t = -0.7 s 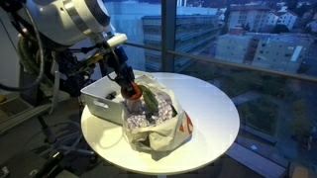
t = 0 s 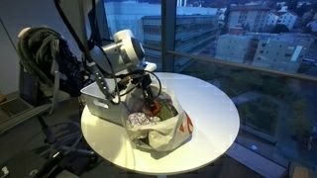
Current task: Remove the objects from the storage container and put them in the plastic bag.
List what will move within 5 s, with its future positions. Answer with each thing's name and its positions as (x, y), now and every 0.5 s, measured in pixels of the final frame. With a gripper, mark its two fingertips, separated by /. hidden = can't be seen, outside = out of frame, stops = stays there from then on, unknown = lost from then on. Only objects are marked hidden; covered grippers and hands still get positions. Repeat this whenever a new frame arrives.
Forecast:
plush carrot toy: (158, 109) (157, 104) (157, 100) (157, 100) (157, 100) (157, 100) (157, 101) (156, 101) (154, 98) hidden hidden
white plastic bag: (157, 118) (158, 116) (158, 114) (158, 113) (158, 113) (158, 113) (158, 114) (159, 115) (156, 110) (152, 105) (149, 109)
purple patterned cloth: (147, 118) (143, 115) (142, 113) (142, 112) (142, 112) (142, 112) (143, 113) (144, 110) (141, 98) hidden hidden
gripper: (154, 109)/(154, 107) (160, 101)/(159, 99) (149, 95)/(147, 90) (125, 80)/(129, 81) (124, 102)/(131, 100) (134, 121)/(140, 114) (137, 136)/(143, 129) (135, 140)/(138, 139) (134, 111)/(135, 112) (134, 66)/(135, 67) (134, 81)/(134, 82)

